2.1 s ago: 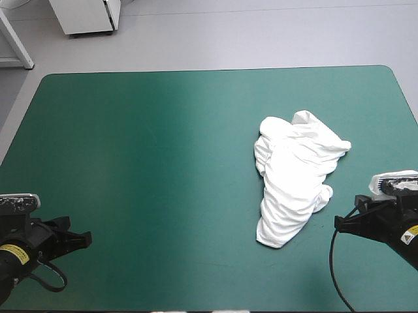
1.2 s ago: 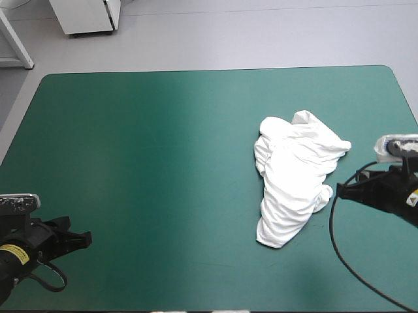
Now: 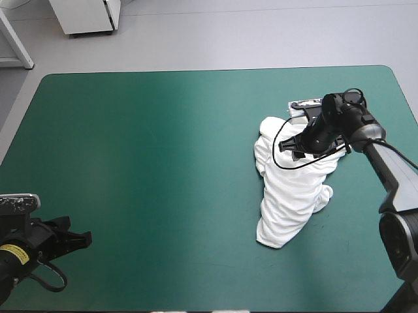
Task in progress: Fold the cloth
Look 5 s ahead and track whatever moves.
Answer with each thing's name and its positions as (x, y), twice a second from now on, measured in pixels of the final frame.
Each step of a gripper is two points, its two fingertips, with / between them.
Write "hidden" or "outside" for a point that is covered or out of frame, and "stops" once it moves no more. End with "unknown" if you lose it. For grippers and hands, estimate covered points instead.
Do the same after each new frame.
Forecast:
white T-shirt: (295, 175) (267, 183) (235, 195) (200, 219) (195, 221) stops
left gripper: (67, 220)/(69, 224) (67, 218)/(69, 221) (67, 216)/(69, 219) (67, 215)/(69, 218) (72, 210)/(74, 214) (90, 193)/(93, 196) (105, 183)/(110, 188) (117, 187)/(127, 194) (131, 187)/(141, 193) (138, 192)/(142, 194) (138, 192)/(142, 194)
right gripper: (295, 159)/(305, 147) (265, 168)/(271, 162) (229, 181)/(233, 179) (185, 208)/(193, 203) (183, 211)/(197, 199) (201, 194)/(208, 177) (222, 190)/(222, 169) (239, 212)/(234, 189) (243, 229)/(235, 206) (243, 252)/(234, 230) (243, 296)/(246, 278)

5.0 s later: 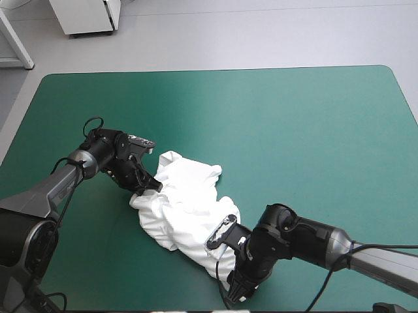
white T-shirt: (195, 221) (195, 220) (200, 207) (218, 163) (213, 107) (198, 130) (220, 172) (222, 174) stops
left gripper: (138, 192)/(142, 194) (137, 191)/(141, 193) (135, 171)/(139, 173) (131, 108)/(134, 112) (111, 45)/(113, 49) (96, 36)/(98, 41) (139, 107)/(142, 110) (163, 126)/(166, 128) (171, 121)/(174, 123) (167, 116)/(180, 125) (160, 96)/(167, 111)
right gripper: (243, 296)/(246, 278) (246, 287)/(250, 284) (256, 250)/(260, 247) (286, 148)/(289, 143) (321, 75)/(323, 71) (312, 90)/(315, 85) (281, 121)/(284, 117) (291, 130)/(294, 127) (287, 128)/(290, 125) (286, 117)/(297, 109) (305, 109)/(307, 86)

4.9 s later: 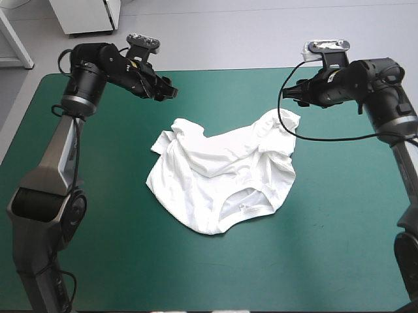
white T-shirt: (223, 172) (223, 172) (223, 172) (223, 172) (223, 172) (223, 172) (223, 172) (223, 171) (224, 166) (226, 135) (228, 110)
left gripper: (160, 82)/(167, 98) (159, 132)/(167, 145) (155, 166)/(168, 176) (149, 168)/(161, 175) (151, 170)/(160, 175) (154, 171)/(160, 174) (156, 172)/(159, 174) (157, 169)/(160, 171) (163, 148)/(166, 150) (140, 84)/(143, 87) (77, 28)/(81, 29)
right gripper: (300, 105)/(302, 84) (318, 118)/(318, 91) (318, 120)/(318, 93) (319, 119)/(318, 93) (306, 139)/(310, 119) (292, 162)/(301, 148) (282, 180)/(293, 172) (290, 176)/(294, 174) (289, 162)/(293, 160) (312, 102)/(316, 100) (361, 34)/(365, 33)

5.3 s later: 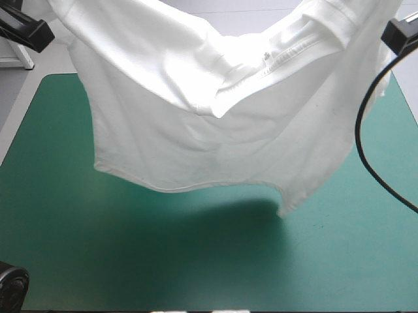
white T-shirt: (229, 98) (227, 156) (238, 190) stops
left gripper: (46, 0)/(50, 0) (42, 0)/(47, 0) (168, 96)/(171, 98) (178, 109)/(183, 112) (176, 94)/(184, 102) (173, 47)/(176, 60) (142, 28)/(153, 38) (133, 137)/(144, 155) (128, 211)/(137, 224) (125, 235)/(133, 245) (126, 237)/(132, 243)
right gripper: (385, 0)/(389, 0) (379, 0)/(383, 0) (295, 79)/(298, 76) (295, 90)/(300, 87) (291, 88)/(304, 80) (304, 56)/(312, 39) (333, 54)/(335, 27) (339, 164)/(339, 135) (339, 223)/(339, 194) (339, 232)/(339, 202) (340, 235)/(340, 206)

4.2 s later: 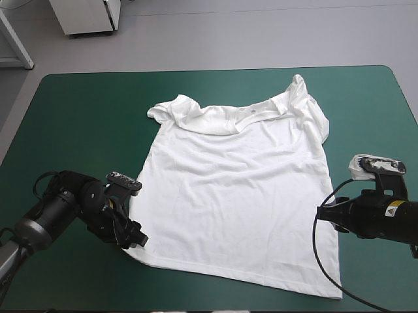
white T-shirt: (238, 192) (238, 192) (238, 192) (238, 192) (238, 192) (238, 192) (238, 169) (239, 132) (235, 102) (235, 124) (225, 143)
left gripper: (124, 234)/(134, 246) (125, 236)/(133, 244) (127, 238)/(132, 242) (127, 239)/(131, 241) (127, 239)/(131, 241) (127, 239)/(131, 241) (132, 203)/(136, 205) (131, 119)/(134, 122) (107, 28)/(109, 33) (56, 0)/(60, 0) (104, 0)/(109, 0)
right gripper: (338, 230)/(338, 200) (339, 233)/(340, 204) (341, 237)/(341, 207) (335, 265)/(335, 238) (330, 283)/(332, 257) (331, 284)/(334, 275) (333, 227)/(337, 224) (348, 129)/(351, 125) (370, 28)/(373, 22) (417, 0)/(417, 0) outside

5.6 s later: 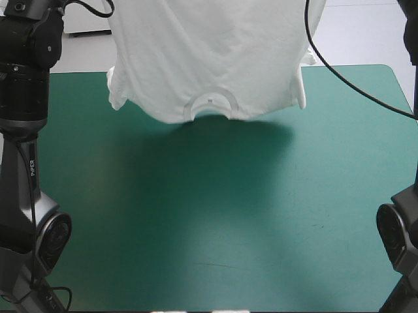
white T-shirt: (212, 49) (219, 61) (219, 77) (220, 92) (219, 123) (227, 186) (228, 192) (229, 197) stops
left gripper: (114, 0)/(119, 0) (147, 12)/(151, 15) (155, 59)/(159, 62) (162, 107)/(166, 109) (139, 189)/(143, 191) (114, 251)/(118, 255) (120, 251)/(116, 267) (125, 242)/(117, 266) (127, 205)/(125, 225) (129, 168)/(133, 184) (130, 142)/(139, 155)
right gripper: outside (301, 22)/(304, 19) (296, 67)/(299, 64) (290, 112)/(294, 110) (303, 185)/(307, 183) (343, 263)/(347, 259) (339, 260)/(340, 244) (336, 250)/(336, 224) (338, 213)/(338, 187) (341, 177)/(341, 149) (342, 151)/(342, 123)

